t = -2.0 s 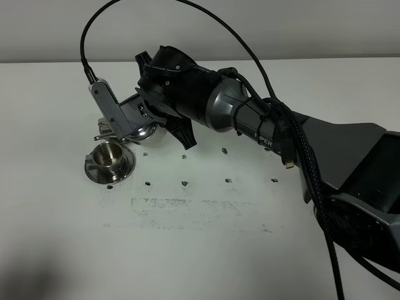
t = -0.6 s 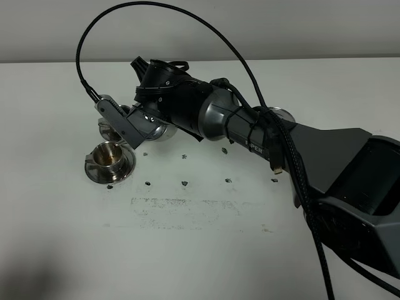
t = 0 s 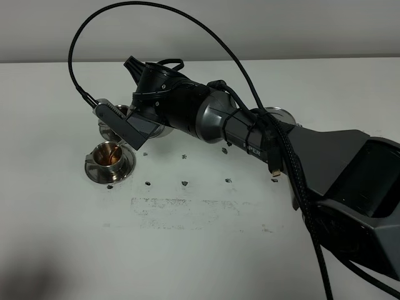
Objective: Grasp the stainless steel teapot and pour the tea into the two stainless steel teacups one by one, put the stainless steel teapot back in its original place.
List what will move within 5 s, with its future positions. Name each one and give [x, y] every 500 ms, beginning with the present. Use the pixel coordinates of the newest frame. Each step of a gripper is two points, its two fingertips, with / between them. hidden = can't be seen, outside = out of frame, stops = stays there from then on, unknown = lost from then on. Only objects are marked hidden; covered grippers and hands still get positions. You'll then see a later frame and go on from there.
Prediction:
stainless steel teapot: [151, 116] [147, 112] [145, 110] [143, 108] [144, 107] [144, 106] [145, 105] [145, 104] [142, 109] [148, 120] [148, 129]
black robot gripper: [173, 102]/[169, 95] [167, 96]/[164, 89] [165, 92]/[160, 85] [162, 87]/[157, 81] [162, 87]/[157, 80] [162, 85]/[158, 79] [162, 84]/[158, 78] [162, 83]/[158, 77] [165, 93]/[160, 86] [175, 114]/[171, 106] [181, 133]/[179, 125]

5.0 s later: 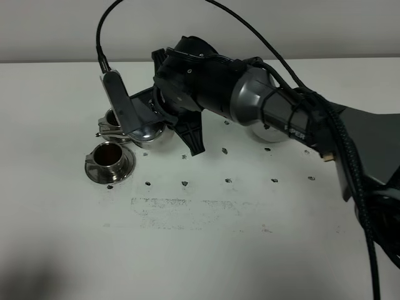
stainless steel teapot: [147, 128] [157, 143] [156, 163] [154, 183] [157, 182] [158, 175] [224, 125] [278, 89] [279, 96] [279, 104] [276, 109]
black robot gripper: [180, 131]/[178, 122] [187, 159]/[190, 151] [176, 184]/[182, 178] [179, 199]/[183, 192] [182, 198]/[186, 191] [183, 190]/[187, 184] [245, 146]/[251, 140] [295, 115]/[302, 111] [293, 120]/[300, 117] [291, 127]/[298, 124] [288, 131]/[296, 128]

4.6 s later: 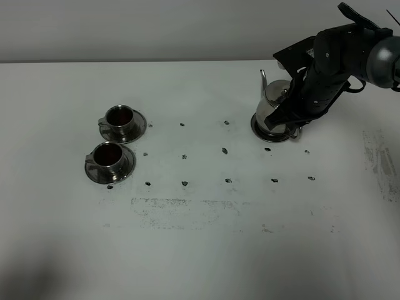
black robot gripper: [290, 129]/[298, 126] [288, 131]/[295, 128] [286, 132]/[297, 127] [284, 122]/[299, 115] [325, 125]/[340, 119] [352, 128]/[367, 122] outside outside outside outside outside

